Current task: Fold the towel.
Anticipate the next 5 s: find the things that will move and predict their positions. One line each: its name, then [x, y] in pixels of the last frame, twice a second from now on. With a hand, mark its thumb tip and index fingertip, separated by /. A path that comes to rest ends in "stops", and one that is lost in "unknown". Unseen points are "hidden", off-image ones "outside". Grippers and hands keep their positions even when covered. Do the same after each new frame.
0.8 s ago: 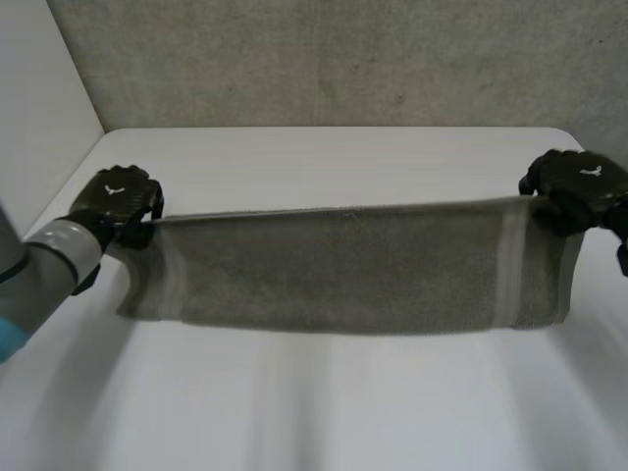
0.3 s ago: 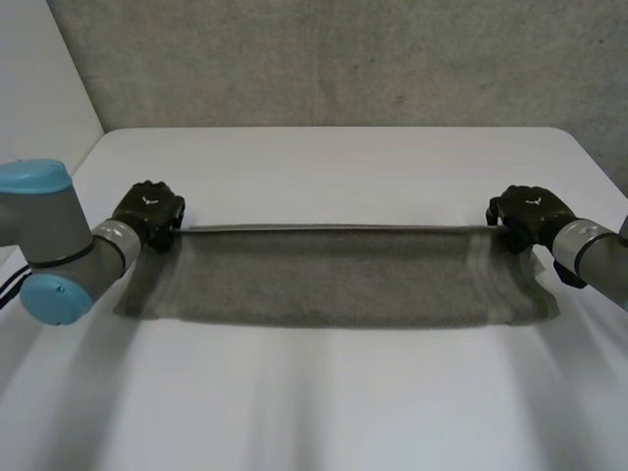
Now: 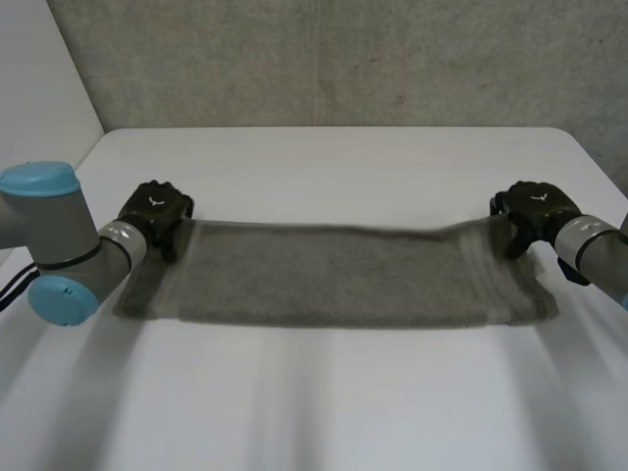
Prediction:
gray towel: [337, 275] [335, 277] [361, 279] [390, 282] [417, 287] [400, 288] [383, 290] [385, 294] [395, 301] [371, 305] [352, 308]
left robot hand: [172, 259]/[189, 215] [152, 283]/[180, 206] [155, 290]/[179, 212] [157, 297]/[179, 216] [161, 298]/[184, 217] [183, 299]/[209, 216] [204, 299]/[233, 215] [216, 302]/[246, 218] [228, 301]/[255, 216] [261, 287]/[281, 198] [287, 275]/[301, 184]
right robot hand: [509, 255]/[495, 212] [528, 310]/[492, 235] [566, 295]/[542, 250] [577, 260]/[565, 240] [502, 181]/[492, 161] [490, 236]/[480, 214] [479, 291]/[468, 267] [490, 309]/[478, 287] [494, 293]/[477, 261] [439, 307]/[412, 243] [395, 318]/[360, 229]

